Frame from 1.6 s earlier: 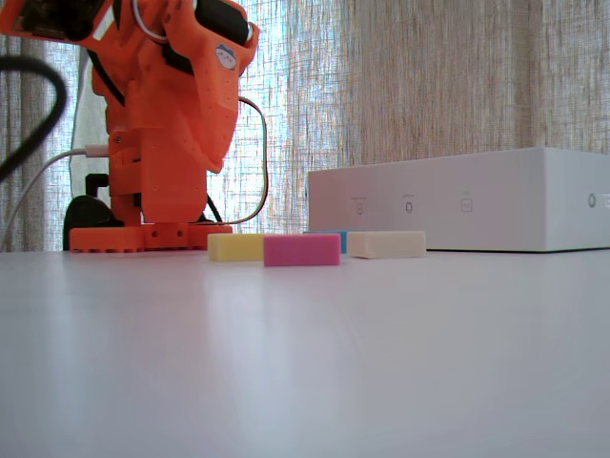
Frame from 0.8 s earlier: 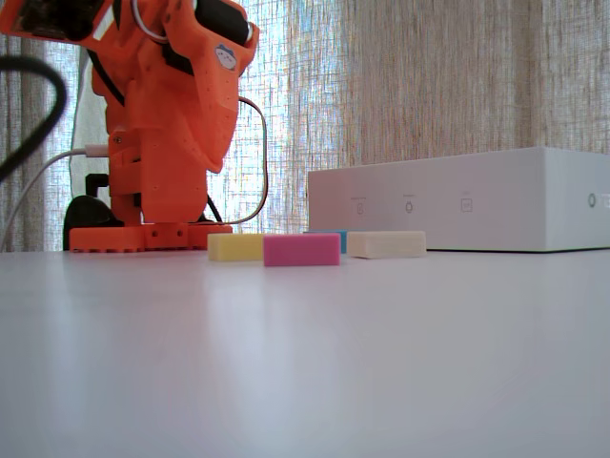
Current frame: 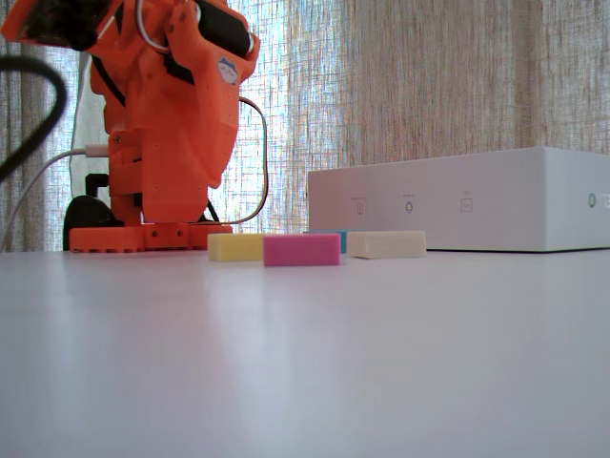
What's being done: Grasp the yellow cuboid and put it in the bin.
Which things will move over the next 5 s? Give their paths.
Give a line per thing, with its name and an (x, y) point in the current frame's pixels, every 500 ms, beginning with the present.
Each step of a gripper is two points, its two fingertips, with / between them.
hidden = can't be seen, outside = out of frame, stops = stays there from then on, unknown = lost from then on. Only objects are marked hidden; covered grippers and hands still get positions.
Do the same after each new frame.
yellow cuboid: (242, 247) (242, 247) (242, 247) (242, 247) (242, 247) (242, 247) (242, 247) (236, 245) (286, 2) hidden (457, 119)
orange robot gripper: (212, 186)/(216, 186) (235, 149)/(249, 117) (258, 112)/(282, 48) (260, 121)/(289, 53) (230, 200)/(258, 168) (227, 248)/(258, 233) (229, 252)/(259, 247) (231, 251)/(252, 249) outside outside (465, 105)/(492, 60)

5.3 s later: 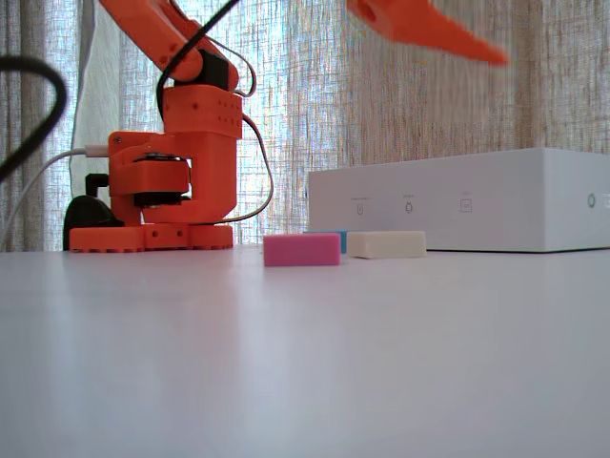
orange robot gripper: (507, 61)/(524, 0) outside outside (232, 175)/(236, 176) stops

